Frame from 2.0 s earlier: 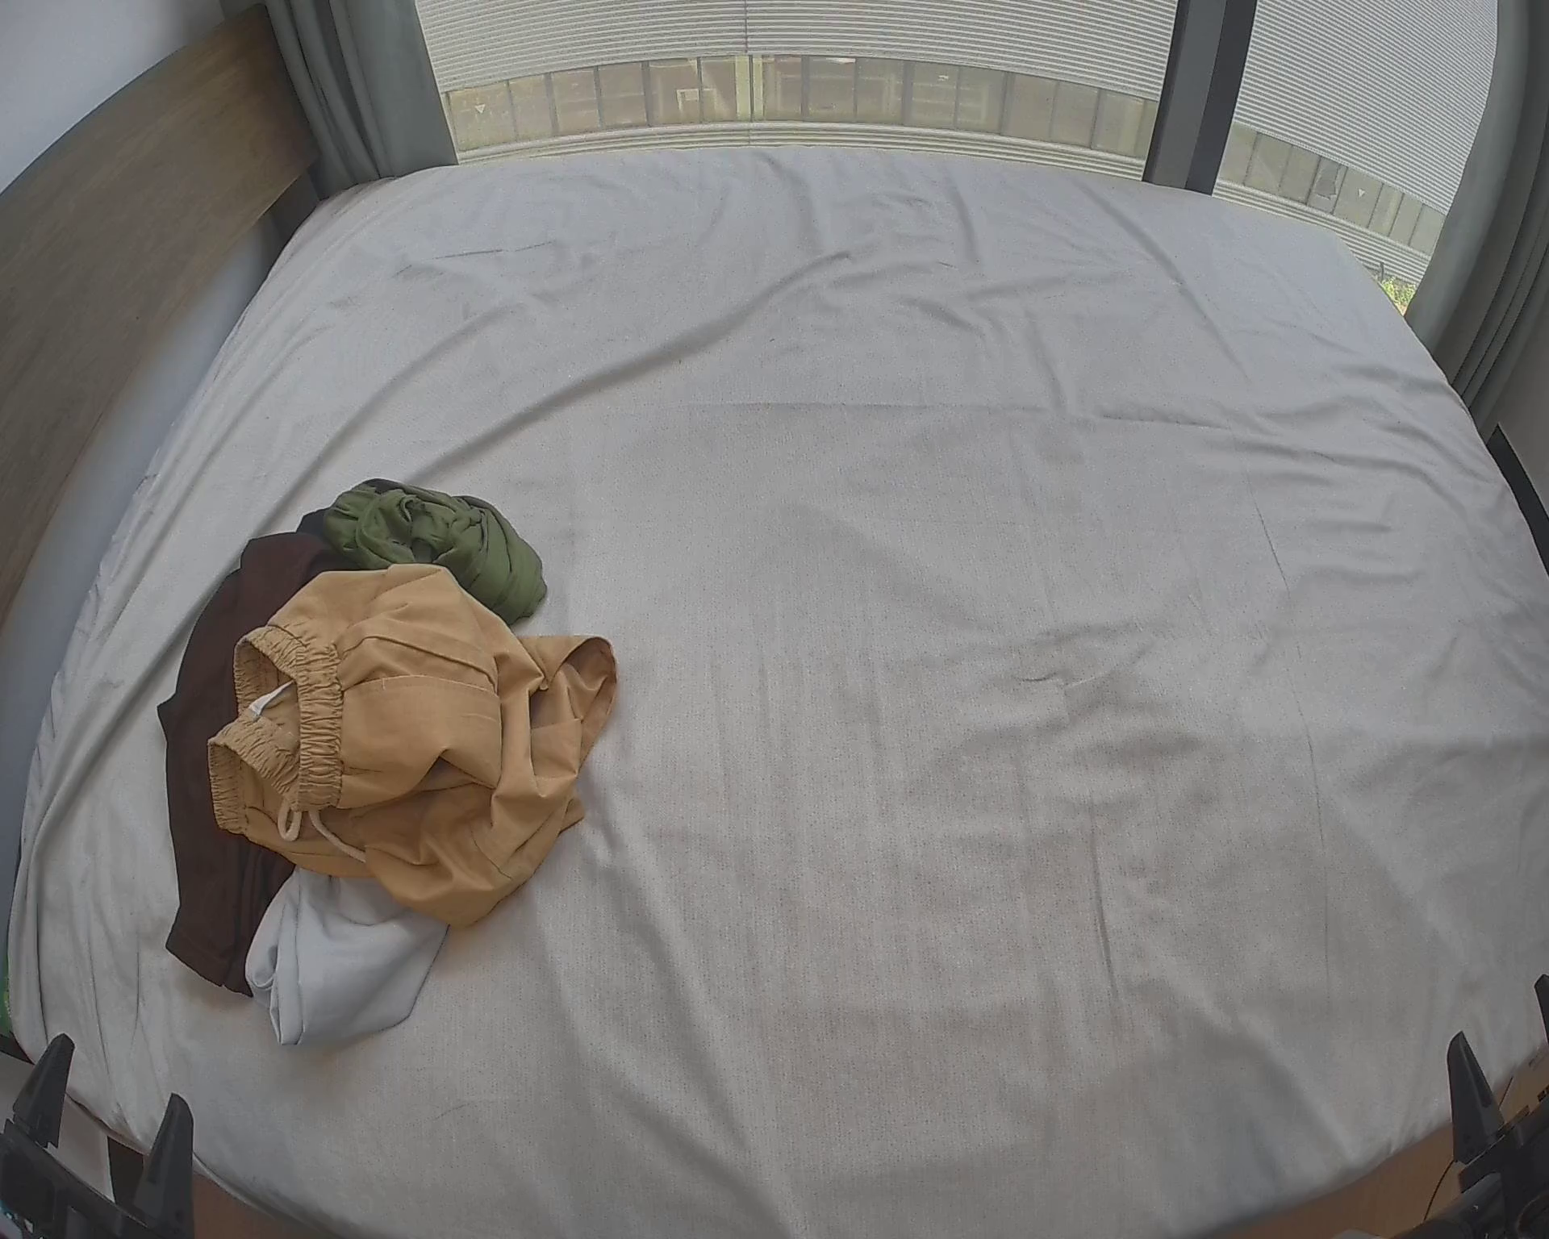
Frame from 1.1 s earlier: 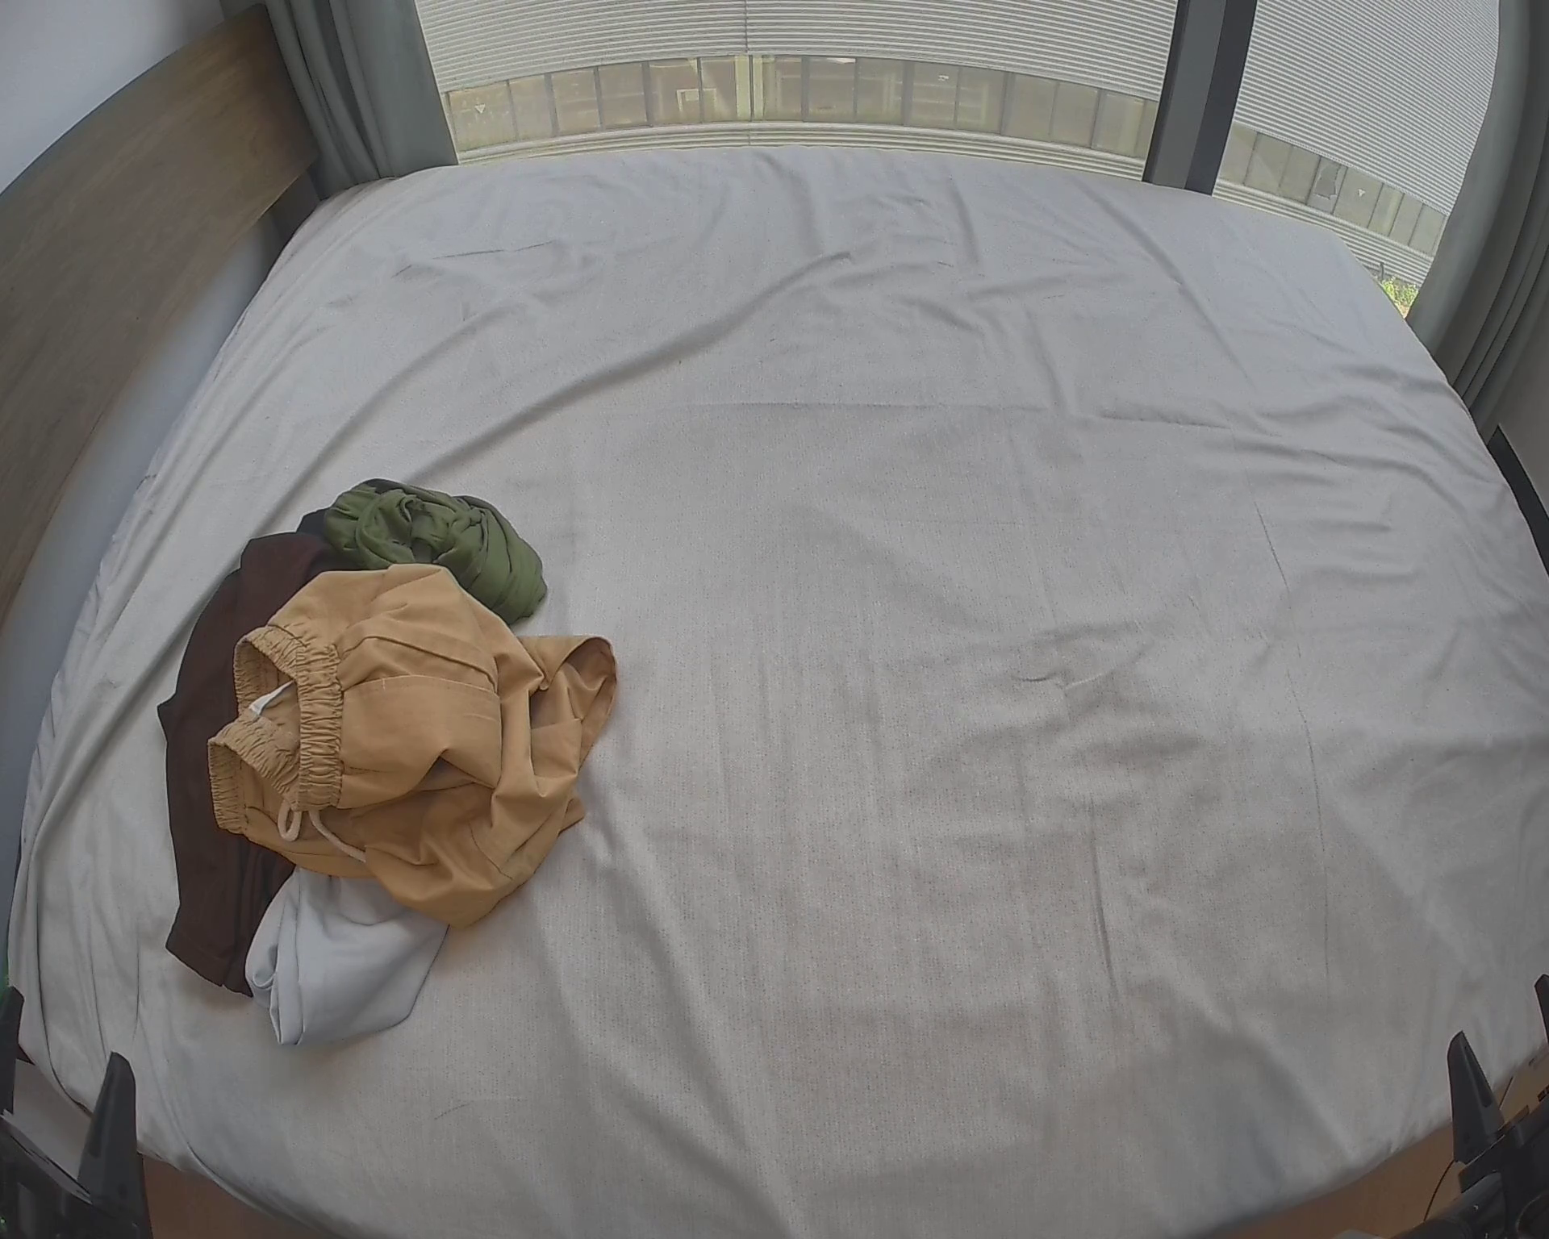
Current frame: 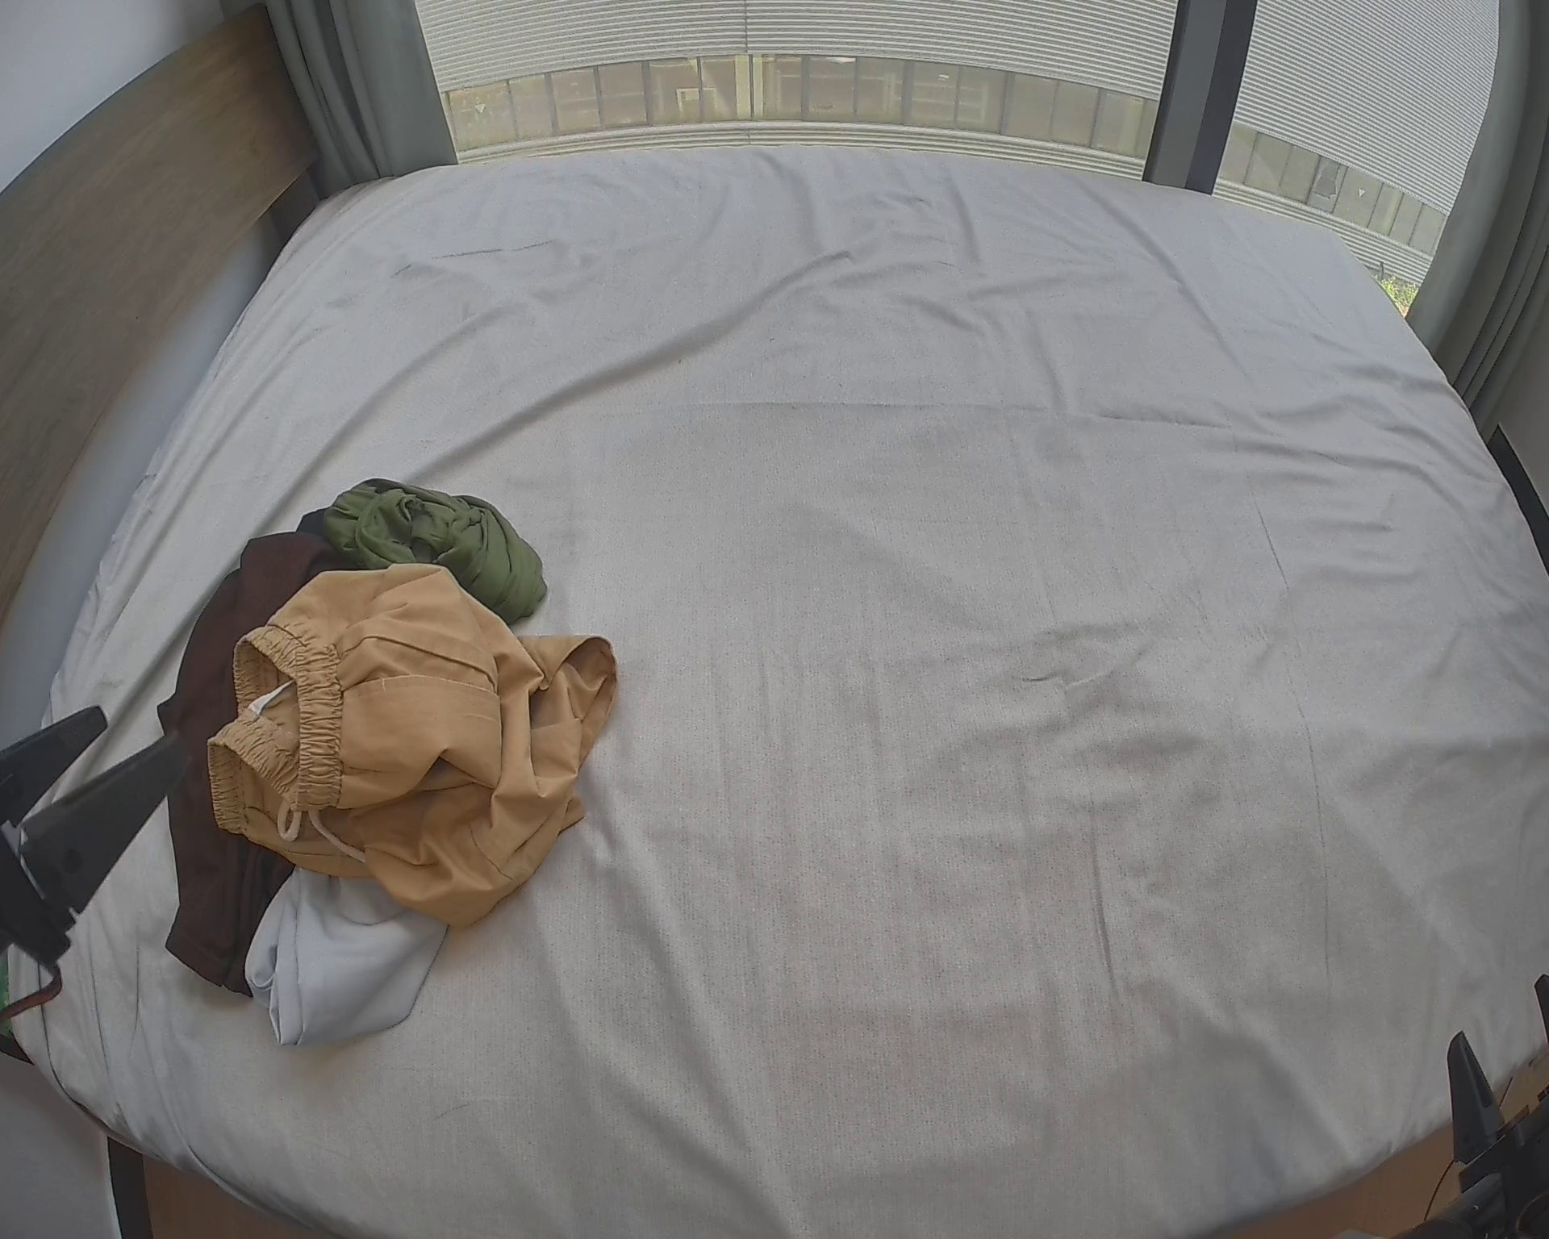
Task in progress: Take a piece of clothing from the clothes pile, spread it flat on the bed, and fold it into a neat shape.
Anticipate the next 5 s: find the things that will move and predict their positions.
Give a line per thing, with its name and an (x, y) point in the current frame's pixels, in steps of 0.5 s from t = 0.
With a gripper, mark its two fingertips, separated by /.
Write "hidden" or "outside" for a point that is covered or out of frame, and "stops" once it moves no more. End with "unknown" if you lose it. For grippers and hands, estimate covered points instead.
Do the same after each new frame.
tan drawstring shorts: (416, 736) (416, 736) (416, 736) (416, 736) (416, 736) (416, 736) (417, 736) (419, 735) (423, 731) (436, 726) (455, 726)
robot's left gripper: (104, 705)/(177, 734) (204, 667)/(293, 677) (257, 704)/(345, 692) (260, 726)/(342, 706) (295, 700)/(368, 662) (331, 690)/(402, 651) (339, 682)/(411, 644) (373, 658)/(382, 654) (387, 650)/(391, 648) (455, 621)/(458, 621) (525, 563)/(528, 564)

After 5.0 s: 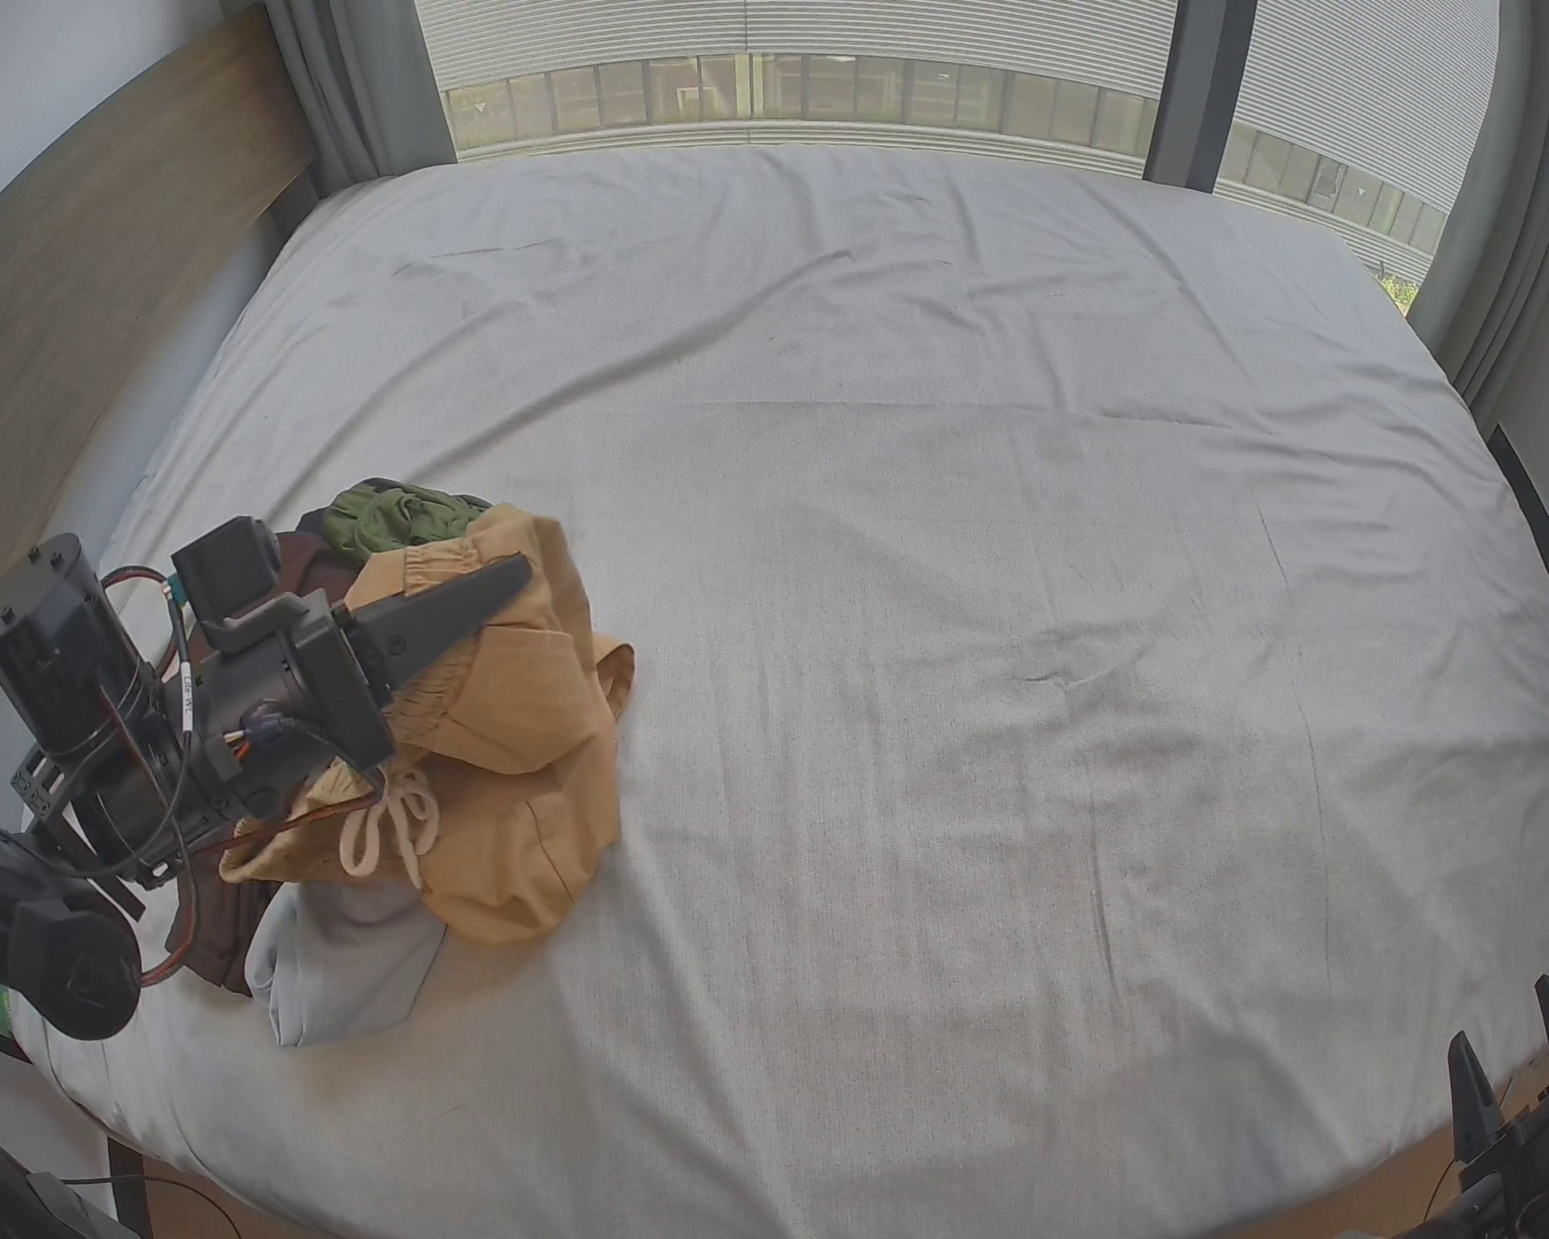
tan drawstring shorts: (455, 726) (501, 736) (619, 687) (737, 597) (755, 627) (762, 635) (761, 632) (760, 630) (759, 626) (752, 610) (748, 602)
robot's left gripper: (525, 563)/(528, 564) (603, 545)/(608, 549) (735, 382)/(742, 384) (789, 240)/(796, 238) (793, 368)/(800, 368) (791, 351)/(798, 351) (781, 341)/(788, 340) (778, 336)/(786, 336) (780, 335)/(788, 334) (742, 288)/(749, 287) (722, 277)/(729, 276)
robot's right gripper: (1466, 1027)/(1544, 975) (1466, 1027)/(1544, 975) (1466, 1027)/(1544, 975) (1466, 1027)/(1544, 975) (1466, 1027)/(1544, 975) (1465, 1028)/(1544, 975) (1484, 1009)/outside outside (1477, 655)/(1482, 577) (1247, 682)/(1296, 621) (1092, 759)/(1155, 727)

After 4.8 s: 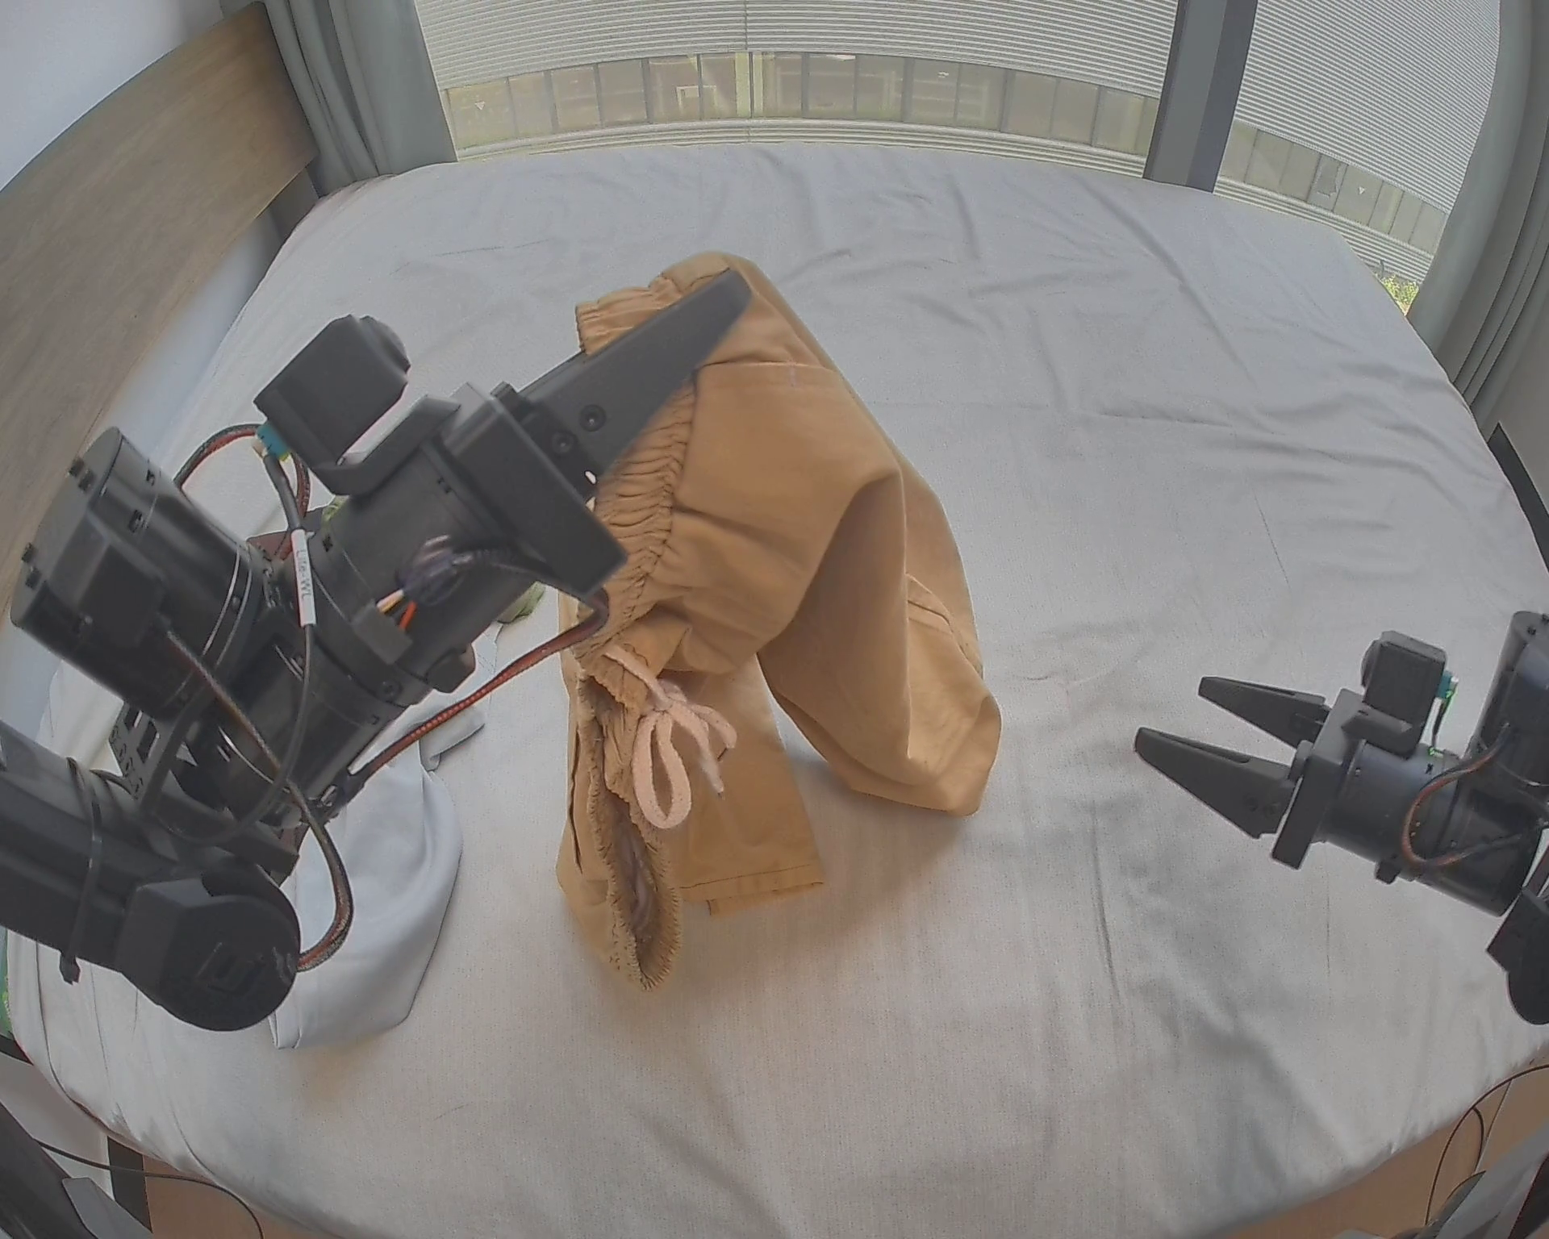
tan drawstring shorts: (750, 603) (746, 600) (741, 598) (735, 596) (730, 597) (727, 595) (727, 594) (733, 601) (755, 624) (779, 615) (806, 699)
robot's left gripper: (727, 279)/(733, 277) (708, 274)/(715, 272) (691, 273)/(697, 272) (687, 267)/(694, 266) (687, 265)/(693, 264) (687, 265)/(693, 263) (690, 271)/(697, 270) (689, 279)/(696, 278) (691, 319)/(697, 317) (577, 360)/(580, 356) (591, 489)/(595, 487)
robot's right gripper: (1138, 734)/(1202, 685) (1038, 785)/(1098, 767) (989, 781)/(1048, 789) (951, 794)/(1012, 803) (904, 771)/(961, 788) (874, 763)/(932, 775) (868, 738)/(920, 735) (921, 755)/(924, 755) (1028, 743)/(1031, 742) (1206, 682)/(1207, 681) (1203, 743)/(1204, 742)

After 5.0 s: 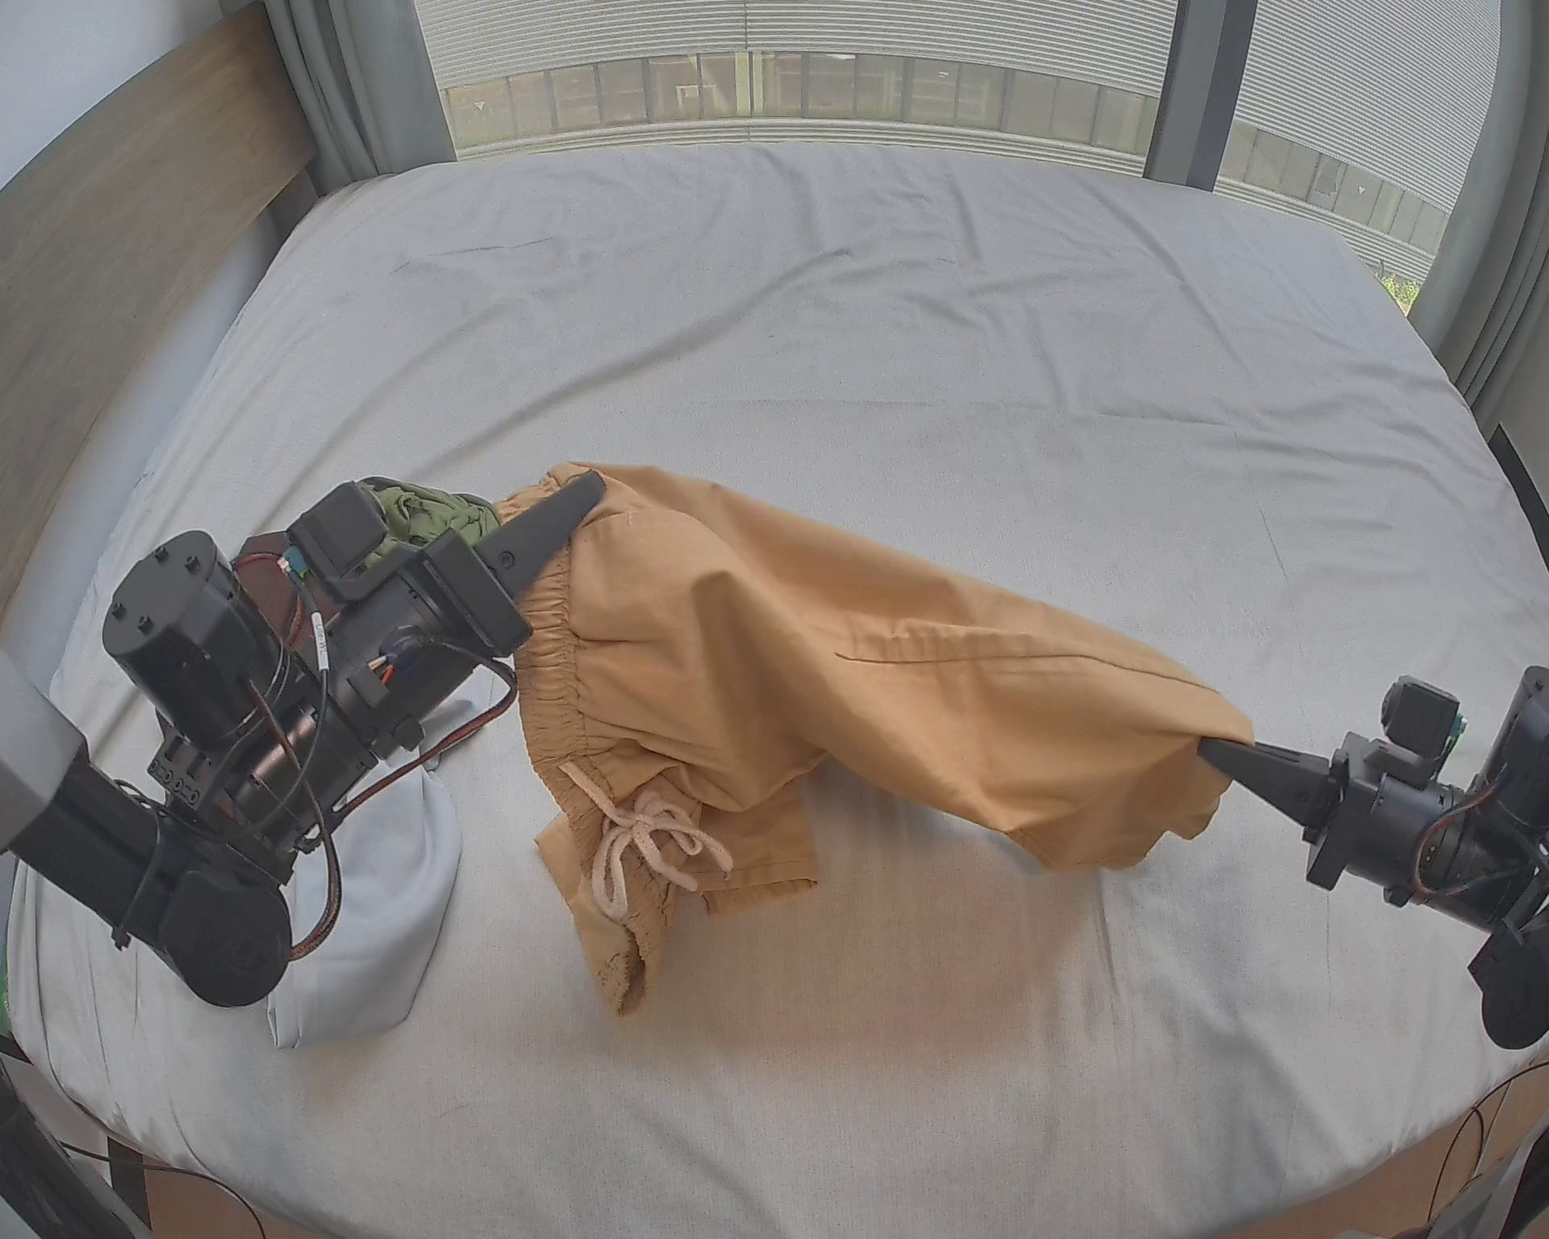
tan drawstring shorts: (806, 699) (790, 724) (787, 736) (789, 738) (790, 738) (790, 738) (791, 738) (791, 737) (790, 735) (788, 730) (786, 721)
robot's right gripper: (1203, 743)/(1204, 742) (1126, 868)/(1127, 867) (1120, 869)/(1161, 847) (1098, 879)/(1141, 866) (1049, 882)/(1093, 861) (1075, 842)/(1114, 815) (1085, 833)/(1127, 814) (1069, 831)/(1109, 805) (1018, 818)/(1059, 787) (1012, 793)/(1059, 771) (1040, 782)/(1042, 781)

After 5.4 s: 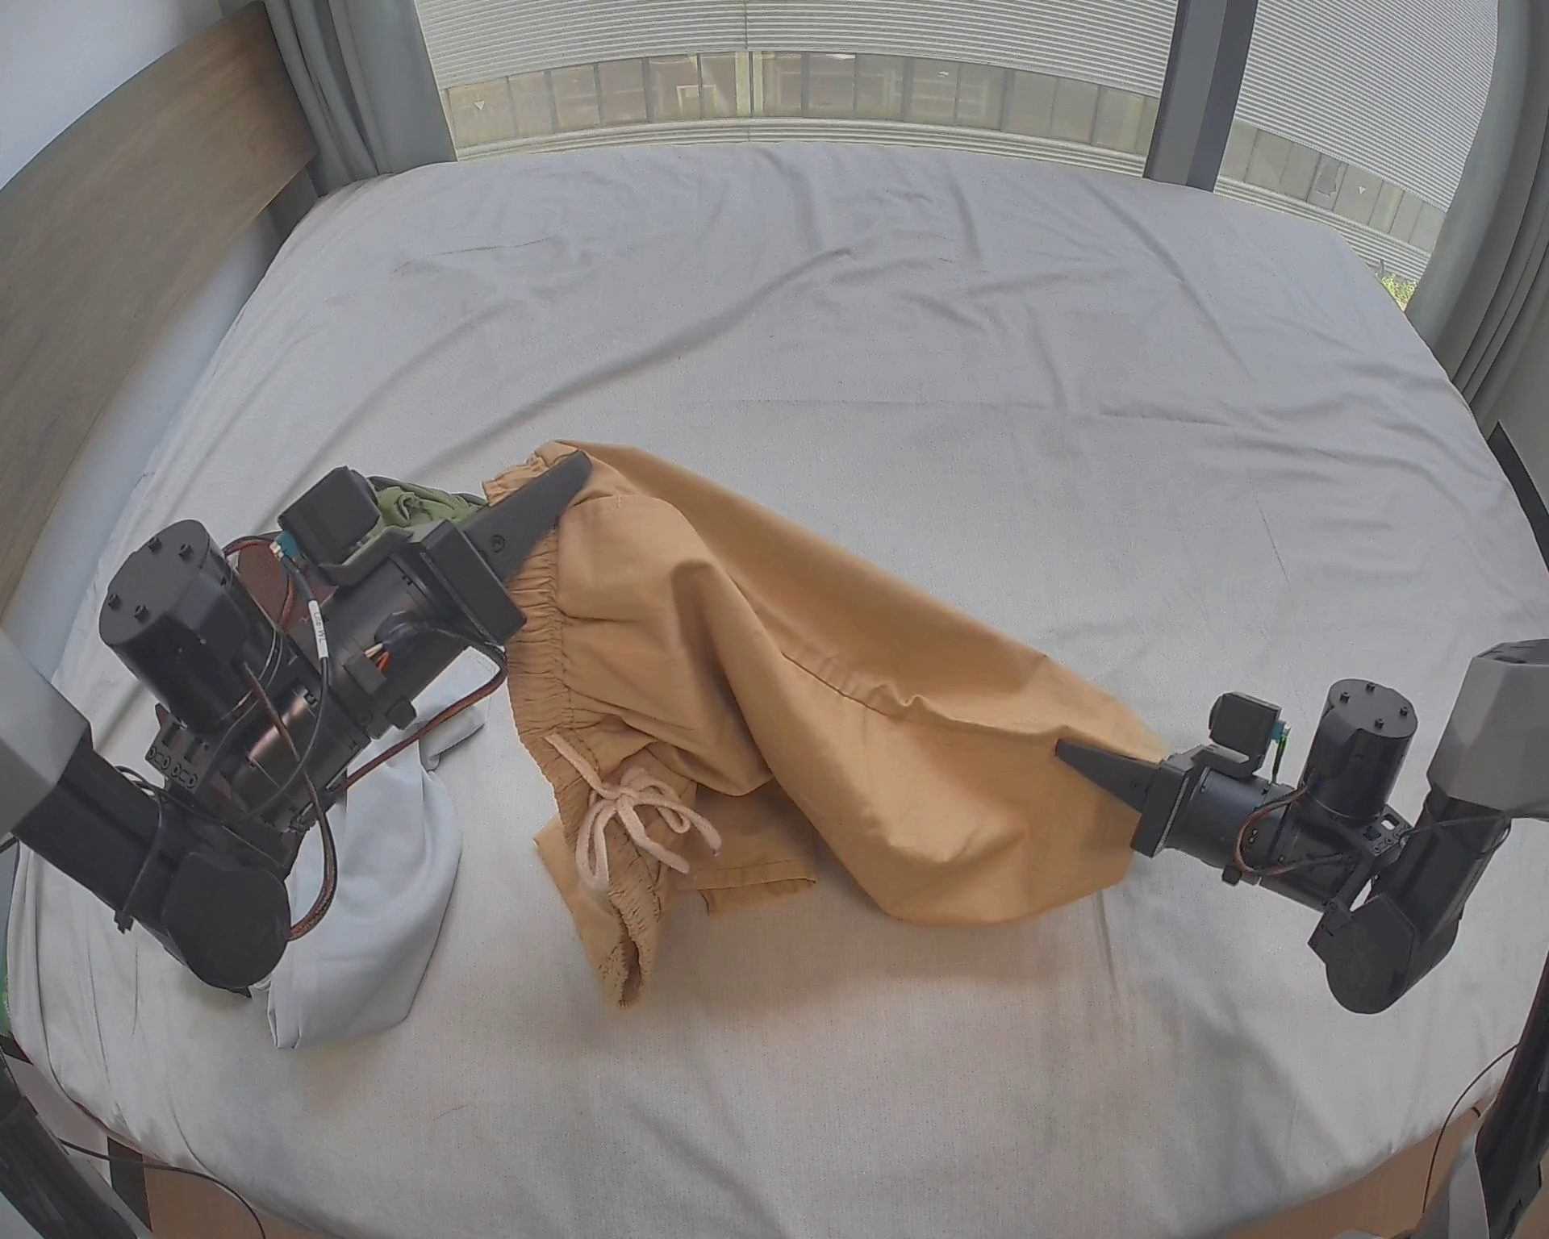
tan drawstring shorts: (784, 714) (786, 685) (792, 653) (811, 617) (836, 598) (836, 584) (831, 575) (822, 608) (809, 619) (799, 619) (789, 587)
robot's left gripper: (575, 460)/(580, 459) (562, 425)/(566, 425) (528, 451)/(532, 452) (528, 463)/(532, 464) (529, 470)/(532, 471) (522, 454)/(526, 455) (500, 425)/(504, 427) (479, 461)/(483, 462) (489, 461)/(493, 462) (505, 459)/(510, 459) (511, 393)/(515, 392)
robot's right gripper: (1065, 735)/(1068, 734) (1121, 604)/(1124, 604) (1159, 537)/(1162, 536) (1236, 444)/(1238, 445) (1301, 396)/(1303, 397) (1317, 387)/(1319, 388) (1329, 388)/(1331, 389) (1277, 457)/(1279, 458) (1231, 471)/(1233, 471) (1197, 463)/(1200, 464) (1169, 428)/(1172, 428)

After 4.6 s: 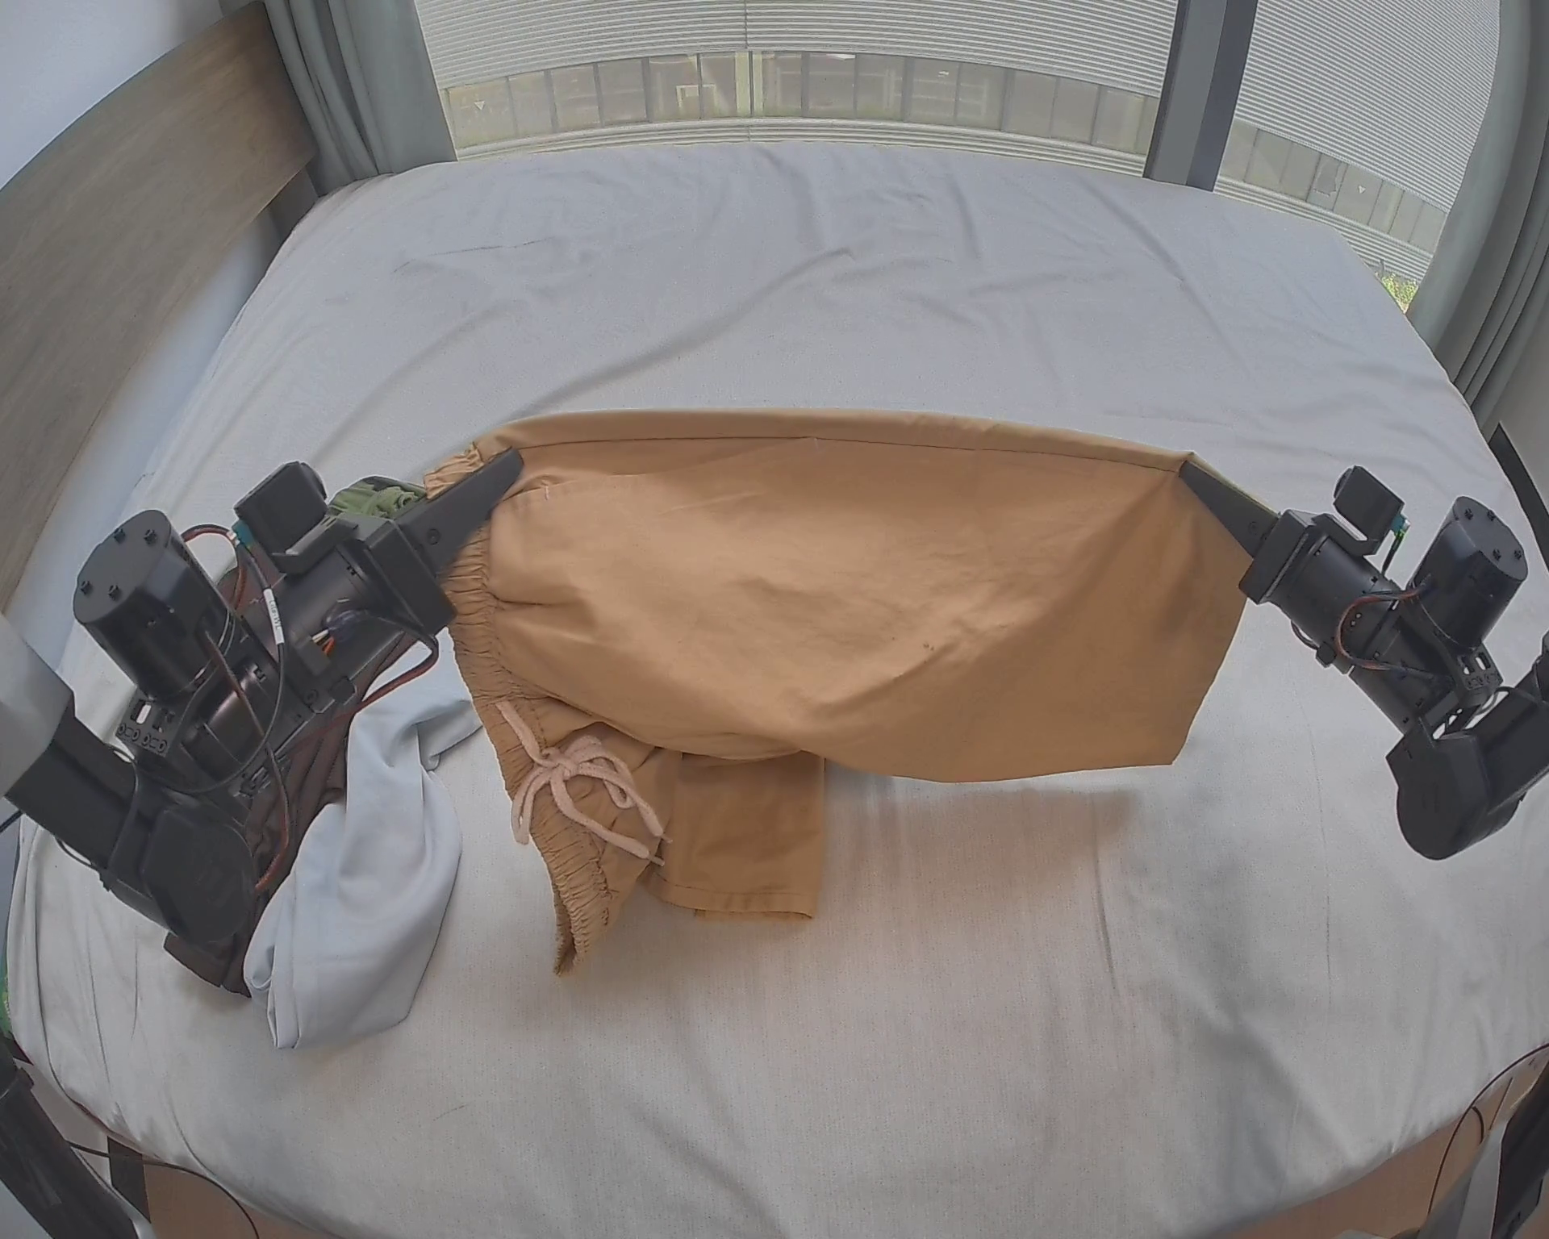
tan drawstring shorts: (796, 619) (787, 578) (784, 589) (778, 601) (759, 620) (741, 639) (741, 646) (747, 654) stops
robot's left gripper: (509, 456)/(513, 456) (512, 388)/(516, 387) (531, 435)/(536, 434) (538, 426)/(543, 425) (539, 439)/(550, 437) (492, 439)/(573, 420) (470, 472)/(550, 452) (427, 524)/(505, 505) (420, 542)/(498, 533) (438, 573)/(519, 572) (438, 577)/(519, 577)
robot's right gripper: (1188, 461)/(1191, 462) (1164, 417)/(1167, 418) (1125, 409)/(1128, 410) (1105, 421)/(1108, 422) (1089, 423)/(1093, 424) (1070, 372)/(1133, 393) (1055, 453)/(1123, 468) (1005, 572)/(1079, 571) (880, 740)/(962, 715) (808, 832)/(890, 811) (775, 864)/(855, 848)

